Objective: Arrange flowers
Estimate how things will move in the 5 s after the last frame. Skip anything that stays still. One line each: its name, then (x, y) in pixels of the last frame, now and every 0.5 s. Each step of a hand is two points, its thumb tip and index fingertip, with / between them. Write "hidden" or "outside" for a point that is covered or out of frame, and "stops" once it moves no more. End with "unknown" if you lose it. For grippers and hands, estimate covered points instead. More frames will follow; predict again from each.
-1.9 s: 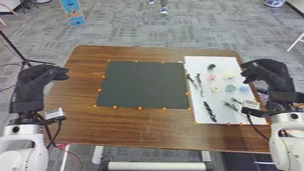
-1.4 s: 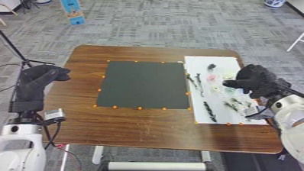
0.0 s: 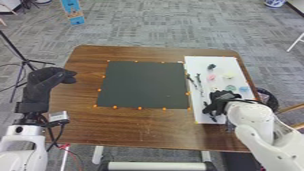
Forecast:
left: (63, 74)/(76, 73) (65, 75)/(78, 74) (67, 76)/(80, 75) (67, 76)/(81, 76) (68, 77)/(81, 76) (69, 78)/(82, 76) (70, 79)/(83, 76) (71, 79)/(83, 76) (70, 79)/(83, 76) (73, 79)/(84, 76) (74, 79)/(85, 76)
right: (203, 112)/(210, 95) (208, 111)/(211, 100) (209, 107)/(211, 97) (208, 103)/(212, 91) (208, 105)/(214, 91) (208, 108)/(214, 95) (210, 105)/(214, 92) (212, 99)/(217, 86) (209, 106)/(216, 91) (207, 112)/(215, 99) (208, 113)/(211, 104)

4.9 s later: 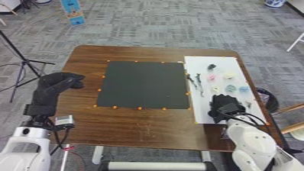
dark green leafy sprig: (213, 112) (212, 112) (214, 109) (207, 101) (178, 88) (148, 80) (130, 90) (125, 92) (123, 93) (122, 91) (126, 83)
left: (74, 79)/(85, 76) (75, 79)/(86, 76) (75, 79)/(86, 76) (71, 79)/(82, 76) (62, 77)/(69, 72) (56, 76)/(60, 69) (61, 84)/(65, 77) (70, 88)/(74, 82) (75, 86)/(79, 79) (79, 83)/(83, 76) (82, 81)/(86, 74)
right: (209, 113)/(212, 104) (207, 114)/(210, 103) (209, 110)/(213, 100) (204, 101)/(207, 92) (175, 89)/(178, 79) (145, 83)/(147, 72) (127, 94)/(128, 83) (122, 94)/(125, 84) (121, 94)/(123, 84) (120, 92)/(122, 83) (123, 83)/(126, 73)

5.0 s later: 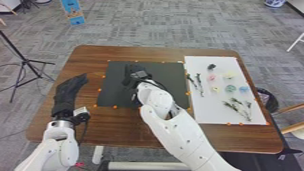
dark green leafy sprig: (126, 83) (116, 89) (109, 103) stops
left: (82, 81)/(86, 74) (84, 78)/(88, 72) (85, 78)/(89, 71) (70, 83)/(74, 76) (81, 96)/(85, 90) (100, 99)/(105, 93) (108, 96)/(113, 89) (111, 94)/(115, 87) (117, 88)/(122, 82) (99, 86)/(103, 80) (86, 90)/(90, 83)
right: (123, 83)/(126, 73) (113, 89)/(116, 79) (109, 92)/(115, 77) (103, 85)/(114, 71) (128, 69)/(135, 62) (141, 68)/(145, 63) (140, 71)/(144, 64) (138, 73)/(143, 67) (137, 73)/(141, 67) (135, 73)/(137, 67) (131, 75)/(132, 70)

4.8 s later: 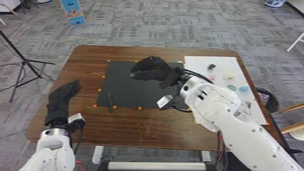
left: (75, 87)/(78, 80) (103, 94)/(107, 87) (113, 93)/(117, 86) (110, 93)/(115, 86) (82, 85)/(86, 79) (59, 78)/(63, 71) (68, 80)/(72, 74) (76, 80)/(80, 74) (83, 80)/(86, 74) (83, 82)/(86, 76) (82, 83)/(86, 77)
right: (131, 76)/(132, 70) (131, 75)/(132, 70) (131, 76)/(131, 71) (136, 74)/(133, 71) (126, 88)/(123, 88) (104, 109)/(101, 113) (95, 114)/(93, 115) (94, 110)/(97, 109) (95, 105)/(100, 102) (97, 103)/(101, 98) (98, 100)/(101, 97)

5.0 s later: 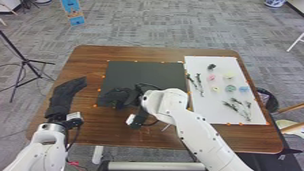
branching light green sprig: (238, 109) (238, 109) hidden (238, 109) (238, 109) (239, 109) (242, 108) (243, 105) (223, 94) (184, 82) (152, 87)
left: (82, 83)/(86, 77) (68, 95)/(71, 89) (78, 94)/(82, 88) (76, 94)/(79, 88) (75, 94)/(78, 87) (75, 94)/(79, 88) (77, 95)/(81, 89) (78, 96)/(82, 89) (74, 93)/(78, 87) (62, 86)/(65, 80) (61, 84)/(64, 78)
right: (98, 100)/(101, 97) (112, 87)/(113, 88) (157, 60)/(156, 54) (207, 66)/(215, 59) (231, 83)/(243, 76) (236, 107)/(249, 98) (239, 111)/(250, 103) (242, 108)/(247, 103) (224, 95)/(230, 92) (186, 84)/(191, 81) (155, 88)/(161, 85)

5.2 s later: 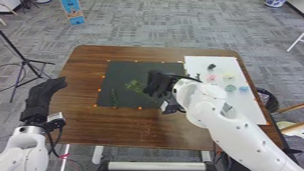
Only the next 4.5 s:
branching light green sprig: (140, 90) (136, 89) (135, 92) (133, 95) (130, 98) (130, 98) (129, 98) (130, 98) (133, 97) (133, 97)
left: (61, 83)/(65, 77) (66, 85)/(70, 80) (70, 87)/(74, 81) (71, 87)/(75, 81) (72, 87)/(76, 81) (72, 87)/(76, 81) (72, 86)/(76, 81) (73, 86)/(77, 80) (75, 86)/(79, 81) (75, 87)/(79, 81)
right: (143, 91)/(149, 87) (137, 90)/(143, 86) (136, 92)/(143, 88) (135, 91)/(144, 85) (133, 87)/(146, 80) (128, 79)/(138, 73) (121, 79)/(127, 74) (117, 95)/(119, 90) (119, 91)/(121, 85) (127, 85)/(128, 80)

